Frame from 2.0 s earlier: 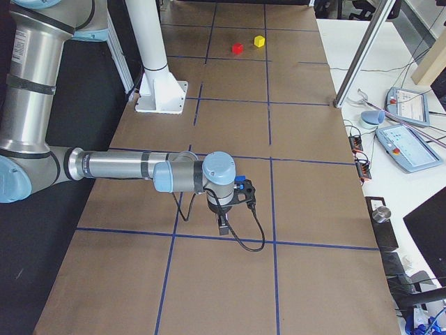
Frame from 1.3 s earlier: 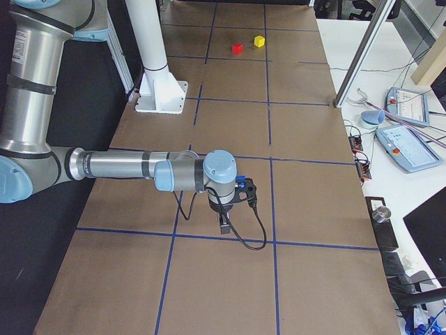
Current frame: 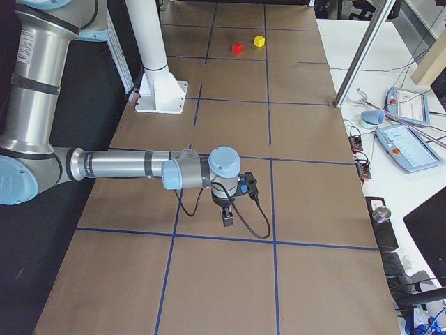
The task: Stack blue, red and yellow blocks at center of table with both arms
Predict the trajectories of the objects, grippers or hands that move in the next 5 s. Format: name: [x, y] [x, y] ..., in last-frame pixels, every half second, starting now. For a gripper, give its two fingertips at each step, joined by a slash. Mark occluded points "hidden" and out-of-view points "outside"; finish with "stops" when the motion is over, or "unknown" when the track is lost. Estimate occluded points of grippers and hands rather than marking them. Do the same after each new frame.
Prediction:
blue block: [240, 184] [240, 184] [240, 184] [240, 184] [241, 175] [244, 147] [246, 119] [244, 110] [242, 101] stops
robot's right gripper: [222, 197]/[228, 219] [233, 173]/[238, 192] [237, 171]/[242, 188] [235, 174]/[240, 190] [238, 176]/[241, 189] [244, 160]/[247, 170] [245, 115]/[246, 123] [242, 92]/[242, 100] stops

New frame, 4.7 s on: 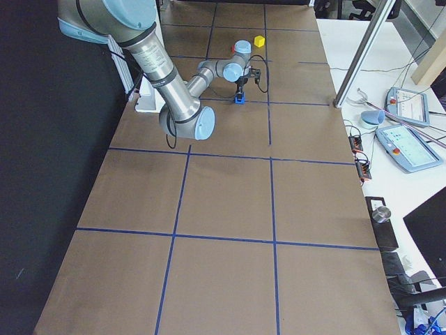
red block: [238, 49] [238, 49] [238, 49] [238, 49] [238, 49] [238, 49] [238, 49] [238, 49] [238, 49] [246, 54] hidden
robot's left gripper: outside outside outside/[243, 3] [245, 22]/[239, 26] [243, 36]/[235, 41] [241, 41]/[233, 46] [239, 44]/[232, 49] [239, 45]/[232, 50] [238, 47]/[234, 51] [246, 52]/[242, 55] [244, 64]/[242, 68]
robot's right gripper: [240, 94]/[239, 101] [240, 89]/[240, 100] [250, 81]/[249, 94] [250, 96]/[251, 110] [249, 103]/[251, 117] [249, 103]/[251, 118] [249, 103]/[251, 118] [249, 103]/[251, 118] [249, 103]/[251, 118] [252, 106]/[253, 121] [255, 114]/[257, 130]

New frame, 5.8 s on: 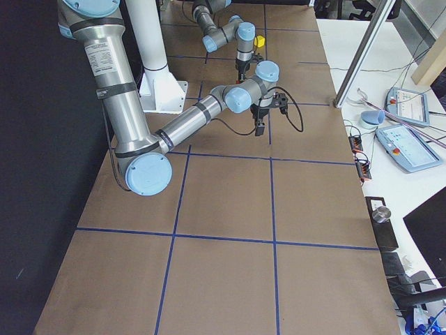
robot's left gripper: [241, 84]/[241, 89] [241, 86]/[241, 92] [240, 87]/[240, 93] [241, 87]/[240, 93] [240, 87]/[240, 94] [240, 87]/[240, 94] [241, 83]/[240, 92] [248, 61]/[247, 69] [258, 36]/[252, 44] [264, 31]/[257, 37] [264, 34]/[256, 40]

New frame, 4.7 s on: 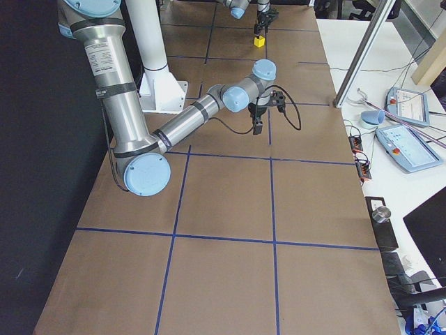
yellow block: [259, 41] [259, 41] [259, 41] [259, 41] [254, 51] [248, 60] [245, 68] [241, 75] [238, 82] stops
robot's left gripper: [264, 32]/[257, 38] [263, 35]/[256, 41] [263, 37]/[255, 42] [261, 39]/[254, 44] [260, 42]/[256, 45] [257, 53]/[255, 55] [242, 67]/[242, 71] [234, 74]/[234, 80] [237, 79]/[237, 85] [240, 80]/[240, 86] [241, 80]/[241, 86]
robot's right gripper: [253, 117]/[255, 133] [252, 118]/[254, 134] [251, 118]/[254, 134] [251, 118]/[254, 134] [251, 118]/[254, 134] [251, 118]/[254, 134] [251, 120]/[254, 136] [252, 128]/[256, 144] stops

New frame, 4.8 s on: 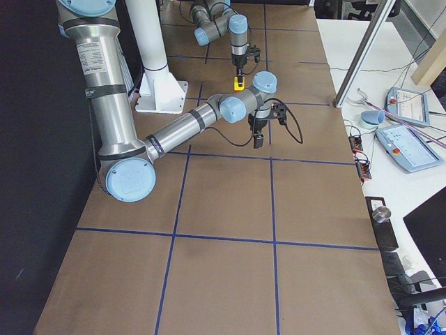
robot's left gripper: [241, 80]/[241, 86] [241, 80]/[241, 86] [242, 80]/[242, 85] [243, 79]/[243, 85] [243, 79]/[243, 85] [243, 79]/[243, 85] [243, 79]/[243, 85] [243, 79]/[243, 85] [242, 76]/[243, 85] [245, 64]/[245, 73] [249, 38]/[246, 45]
robot's right gripper: [252, 130]/[256, 147] [252, 130]/[256, 147] [252, 131]/[255, 147] [252, 130]/[255, 147] [252, 131]/[255, 147] [252, 131]/[255, 147] [252, 131]/[255, 148] [252, 131]/[255, 148] [252, 131]/[255, 148] [253, 131]/[256, 147] [259, 136]/[263, 154]

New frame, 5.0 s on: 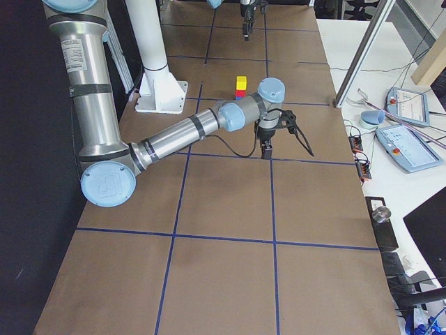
robot's left gripper: [249, 38]/[246, 45] [256, 12]/[251, 18] outside outside stops
robot's right gripper: [259, 136]/[263, 154] [257, 157]/[263, 177] [246, 180]/[252, 202] [236, 192]/[240, 216] [225, 201]/[229, 224] [224, 201]/[228, 225] [224, 200]/[228, 224] [220, 201]/[224, 224] [219, 205]/[222, 229] [222, 203]/[226, 227] [226, 205]/[228, 229]

